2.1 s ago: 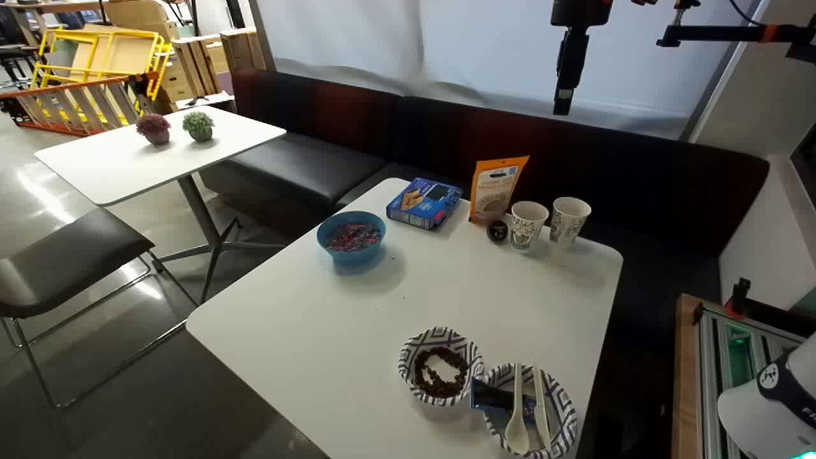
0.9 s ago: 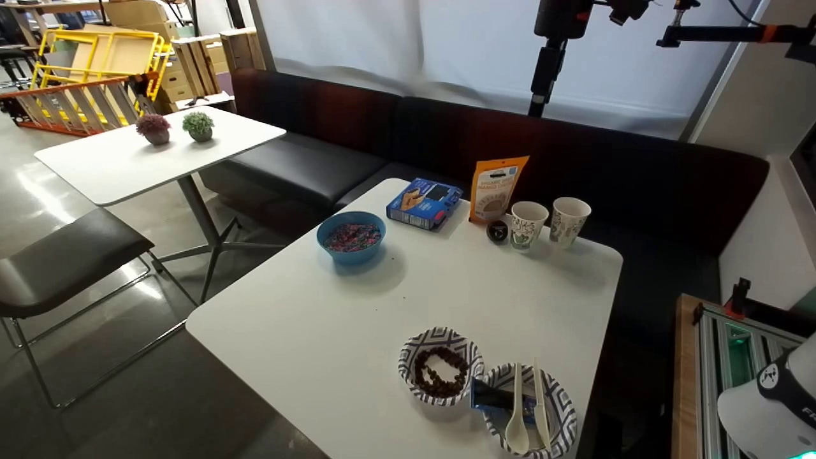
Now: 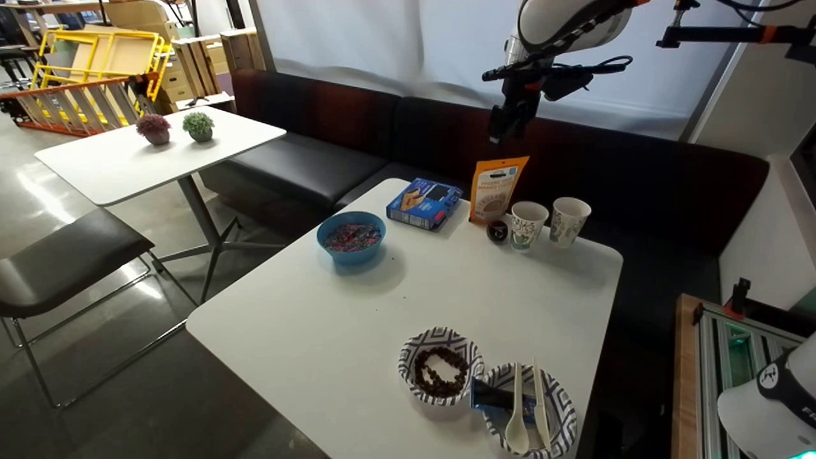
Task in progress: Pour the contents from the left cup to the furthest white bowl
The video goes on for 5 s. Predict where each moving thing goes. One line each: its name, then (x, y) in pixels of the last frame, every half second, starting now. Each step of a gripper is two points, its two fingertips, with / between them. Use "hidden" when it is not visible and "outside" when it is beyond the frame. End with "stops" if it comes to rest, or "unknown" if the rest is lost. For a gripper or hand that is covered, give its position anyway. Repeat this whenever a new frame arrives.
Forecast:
patterned paper cup: (527, 226) (527, 226) (527, 226) (527, 226) (527, 226) (527, 226) (527, 226) (528, 226) (554, 222) (580, 240) (568, 269)
gripper: (517, 138)/(496, 151) (531, 159)/(500, 167) (544, 189)/(508, 194) (546, 201)/(510, 206) (546, 202)/(510, 208) (537, 211)/(504, 218) (524, 223)/(502, 229) (516, 226)/(514, 227) (541, 219)/(540, 219) (572, 238)/(572, 239) (561, 268)/(560, 268)

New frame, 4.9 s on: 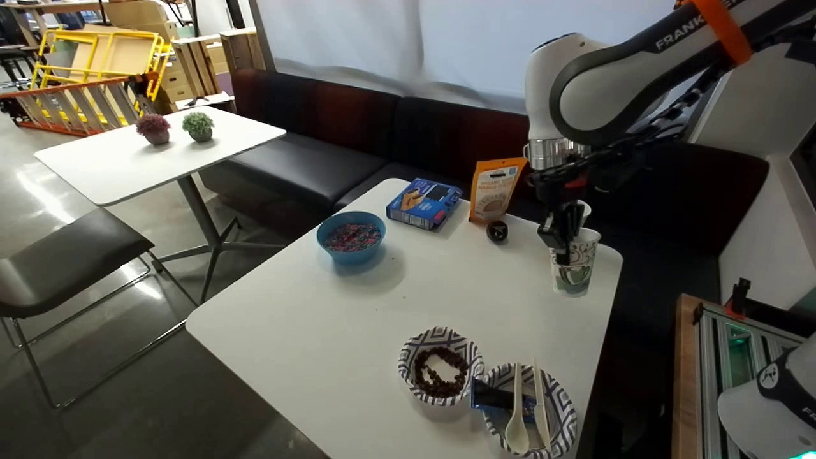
patterned paper cup: (574, 261) (554, 289) (529, 321) (514, 328) (498, 340) (480, 354) (475, 354) (476, 345) (472, 349) (453, 360) (437, 354)
gripper: (565, 261)/(565, 262) (544, 285)/(544, 286) (517, 315)/(517, 316) (505, 323)/(504, 323) (485, 325)/(485, 325) (466, 343)/(466, 343) (464, 341)/(463, 341) (467, 330)/(467, 330) (464, 331)/(464, 331) (446, 346)/(446, 346) (429, 340)/(428, 339)

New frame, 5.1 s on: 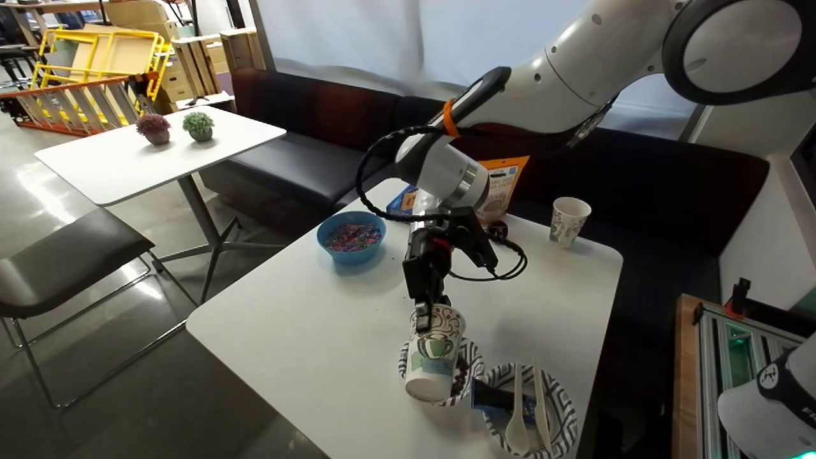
patterned paper cup: (433, 352) (431, 347) (428, 343) (427, 338) (430, 330) (434, 327) (436, 341) (438, 341) (438, 325) (423, 309) (380, 295)
gripper: (428, 334)/(427, 334) (429, 314)/(428, 313) (422, 316)/(422, 316) (423, 315)/(422, 314) (426, 301)/(426, 300) (430, 302)/(429, 301) (432, 319)/(431, 318) (434, 326)/(434, 326) (438, 323)/(438, 324) (437, 304)/(437, 304) (389, 290)/(388, 290)

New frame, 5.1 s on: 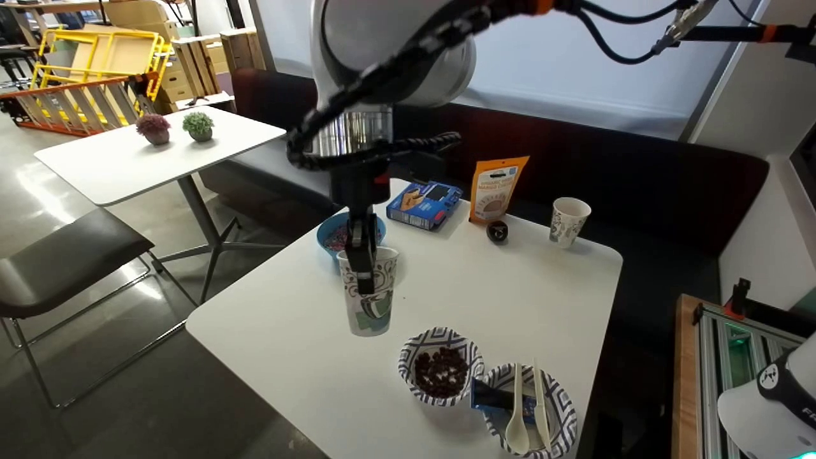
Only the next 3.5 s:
patterned paper cup: (369, 291) (368, 282) (367, 272) (366, 264) (373, 269) stops
gripper: (370, 290)/(370, 290) (327, 278)/(327, 278) (344, 258)/(344, 259) (358, 267)/(358, 268) (374, 275)/(373, 280) (375, 252)/(372, 280) (394, 201)/(385, 241) (428, 171)/(417, 205)

